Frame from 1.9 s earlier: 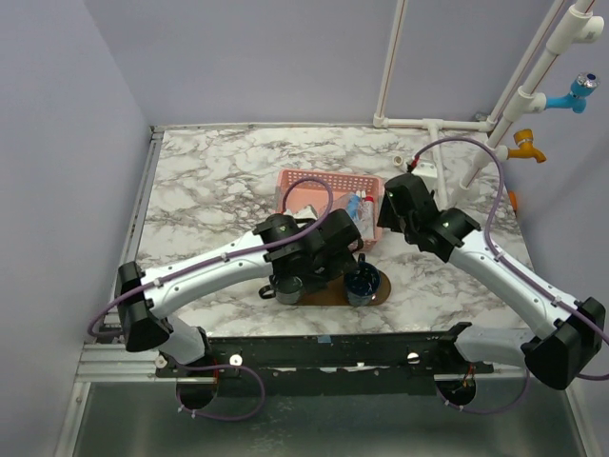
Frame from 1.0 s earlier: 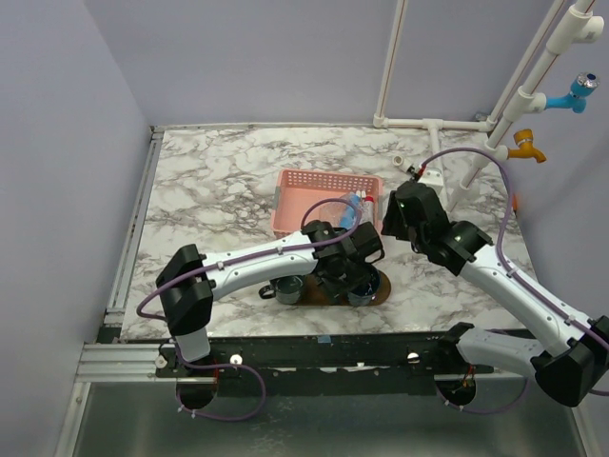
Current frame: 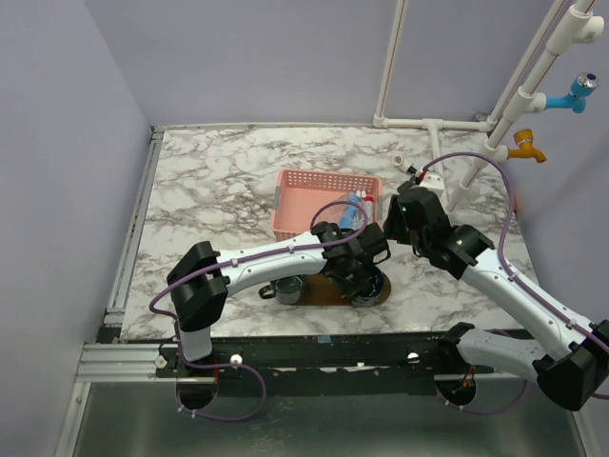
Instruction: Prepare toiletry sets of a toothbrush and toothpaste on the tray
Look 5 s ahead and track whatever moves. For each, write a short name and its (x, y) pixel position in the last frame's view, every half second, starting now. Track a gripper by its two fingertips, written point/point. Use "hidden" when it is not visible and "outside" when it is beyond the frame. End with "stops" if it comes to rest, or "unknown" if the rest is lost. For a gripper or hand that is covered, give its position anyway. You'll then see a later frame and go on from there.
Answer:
dark blue mug: (366, 286) (373, 285) (373, 280) (373, 275) (374, 271) (374, 279) (375, 280) (376, 283) stops
robot's left gripper: (357, 299)/(362, 296) (359, 297)/(359, 297) (358, 282)/(358, 282) (346, 272)/(346, 272) (359, 259)/(359, 259) (360, 265)/(360, 265) (363, 264)/(363, 264) (362, 269)/(362, 269) (364, 269)/(365, 271) (369, 261)/(372, 265) (362, 236)/(372, 246)
robot's right gripper: (387, 223)/(409, 226) (388, 223)/(409, 226) (390, 219)/(412, 222) (401, 220)/(423, 224) (409, 239)/(430, 245) (414, 247)/(433, 258) (425, 251)/(442, 264) (425, 251)/(443, 264) (425, 250)/(443, 263) (426, 249)/(443, 262) (416, 241)/(436, 250)

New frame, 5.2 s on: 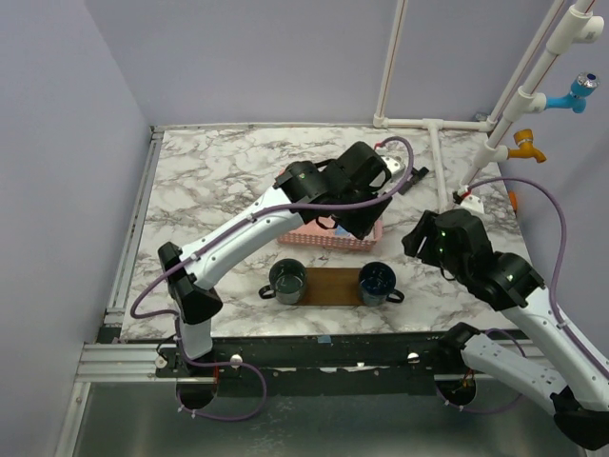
clear plastic holder: hidden (339, 213) (339, 213) (339, 213) (339, 213) (339, 212) (340, 210) (341, 208) (338, 195) (330, 187) (323, 187)
blue toothpaste tube: (349, 213) (349, 213) (349, 213) (349, 213) (349, 213) (348, 214) (345, 215) (342, 216) (339, 203) (351, 210) (345, 229)
robot's left gripper: (353, 219)/(367, 230) (311, 202)/(332, 210) (262, 198)/(300, 208) (239, 201)/(277, 213) (238, 216)/(273, 227) (231, 215)/(267, 224) stops
robot's right gripper: (406, 238)/(427, 244) (377, 232)/(398, 232) (352, 222)/(371, 218) (342, 215)/(357, 211) (343, 217)/(356, 213) (343, 216)/(355, 212) (345, 217)/(351, 215) (347, 212)/(348, 211) (347, 198)/(349, 198) (339, 192)/(341, 192) (331, 193)/(333, 193)

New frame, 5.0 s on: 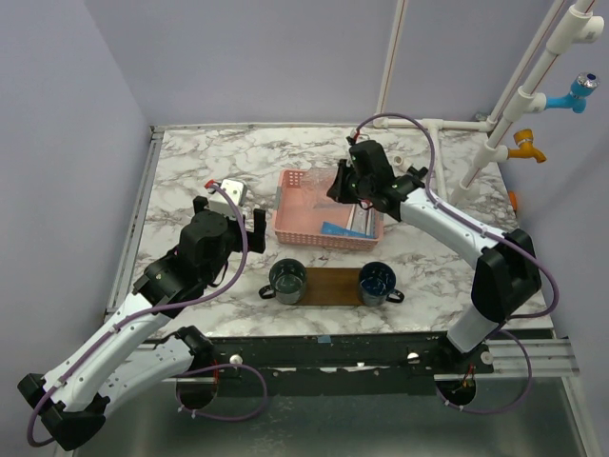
clear plastic holder: (323, 188) (323, 192) (322, 220) (321, 250) hidden hidden hidden (332, 284) stops
robot's left gripper: (227, 213)/(264, 222) (226, 215)/(263, 222) (218, 217)/(256, 221) stops
robot's right gripper: (331, 194)/(332, 194) (331, 198)/(333, 198) (326, 219)/(328, 219) (327, 246)/(329, 246) (332, 259)/(334, 259) (335, 270)/(338, 270) (337, 281)/(340, 281) (334, 285)/(336, 285) (333, 286)/(335, 286) (331, 286)/(338, 286) (326, 278)/(335, 278)

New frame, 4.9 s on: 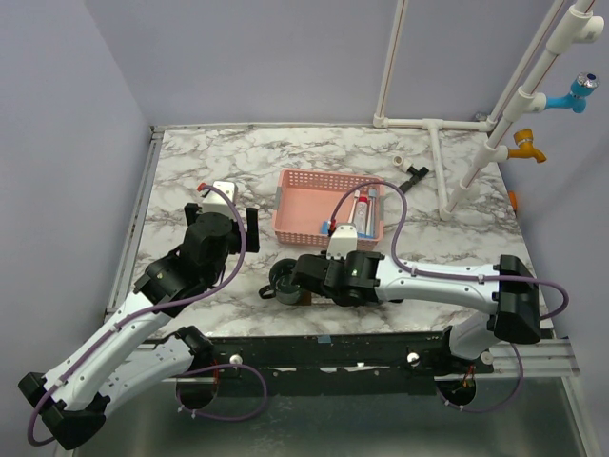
white toothpaste tube with red cap: (361, 216) (361, 216) (361, 216) (361, 216) (361, 216) (361, 216) (361, 216) (361, 216) (360, 207) (357, 192) (346, 195)
robot's right gripper: (328, 281)/(336, 281) (330, 261)/(339, 260) (352, 221)/(362, 222) (350, 212)/(365, 213) (350, 211)/(366, 212) (355, 210)/(369, 212) (356, 211)/(367, 213) (357, 212)/(362, 213) (359, 194)/(363, 195) (358, 177)/(363, 177) (339, 183)/(344, 181)

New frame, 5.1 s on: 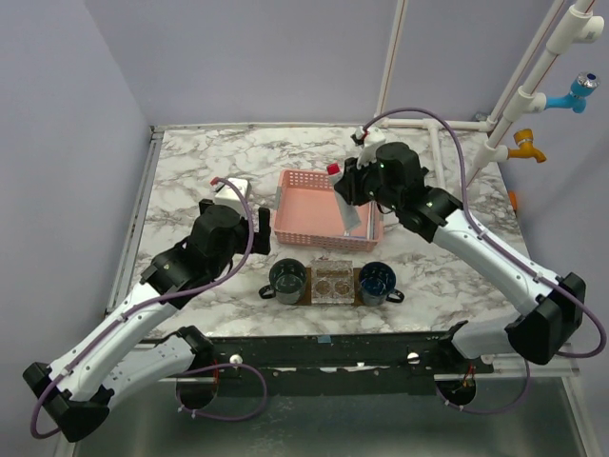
white toothpaste tube with red cap: (344, 197) (329, 220) (315, 242) (311, 244) (307, 246) (304, 250) (301, 254) (299, 254) (295, 252) (283, 234) (281, 223)
robot's left gripper: (232, 222)/(269, 228) (258, 213)/(291, 221) (275, 225)/(301, 228) (277, 241)/(299, 243) (270, 235)/(292, 236) (270, 233)/(289, 234) (274, 235)/(287, 236) (279, 237)/(284, 238) (278, 239)/(283, 239) (260, 222)/(266, 222) (254, 218)/(259, 217)
robot's right gripper: (336, 186)/(341, 184) (320, 213)/(324, 209) (301, 235)/(304, 229) (291, 237)/(294, 230) (293, 239)/(296, 232) (290, 246)/(293, 238) (285, 248)/(288, 241) (284, 245)/(288, 238) (283, 245)/(292, 228) (293, 223)/(308, 209) (322, 192)/(336, 190)

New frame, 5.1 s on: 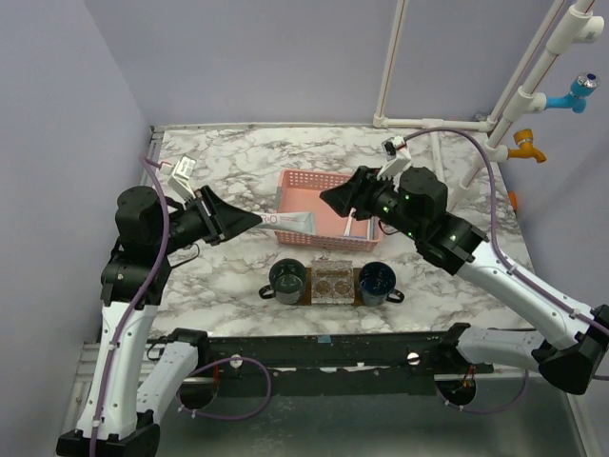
white toothpaste tube with red cap: (282, 222) (290, 220) (295, 223) (297, 225) (298, 227) (301, 222) (315, 213) (325, 227) (327, 249) (330, 256) (331, 261)
robot's left gripper: (256, 218)/(260, 216) (262, 215)/(264, 214) (266, 218)/(266, 216) (267, 218)/(267, 217) (267, 221)/(268, 221) (263, 226)/(270, 227) (250, 226)/(266, 228) (245, 230)/(267, 232) (246, 240)/(269, 242) stops
robot's right gripper: (322, 194)/(335, 193) (320, 214)/(326, 214) (319, 215)/(319, 215) (317, 219)/(317, 219) (318, 220)/(318, 220) (321, 216)/(321, 216) (334, 201)/(334, 201) (328, 221)/(328, 221) (338, 237)/(338, 237) (334, 249)/(334, 249) (330, 255)/(330, 255)

